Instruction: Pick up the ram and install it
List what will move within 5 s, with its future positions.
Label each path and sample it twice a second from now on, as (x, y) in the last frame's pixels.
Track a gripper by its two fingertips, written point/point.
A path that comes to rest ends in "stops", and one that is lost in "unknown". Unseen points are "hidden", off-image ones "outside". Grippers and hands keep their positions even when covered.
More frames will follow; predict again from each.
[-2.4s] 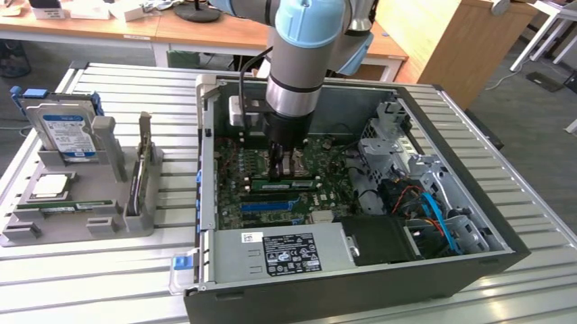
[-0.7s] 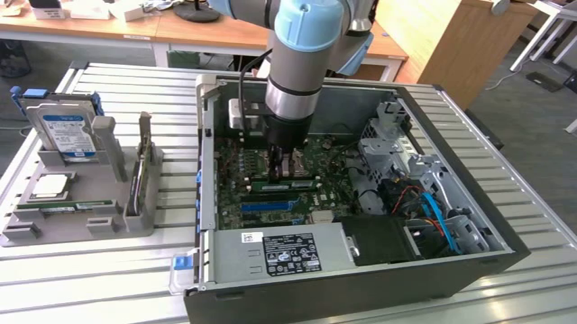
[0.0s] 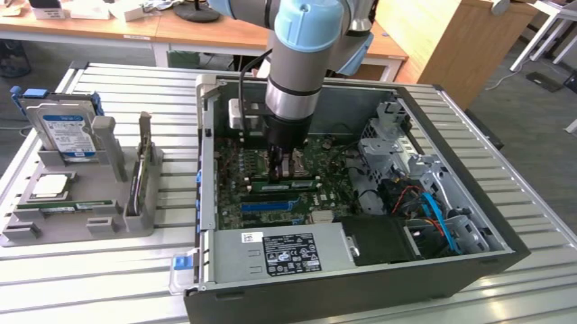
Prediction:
black robot gripper: (274, 184)/(274, 180) (274, 184)/(274, 180) (274, 183)/(274, 179) (275, 181)/(275, 177) (276, 179)/(276, 175) (276, 178)/(276, 174) (276, 177)/(276, 173) (278, 176)/(278, 173) (281, 176)/(281, 173) (285, 176)/(285, 172) (289, 176)/(289, 172)

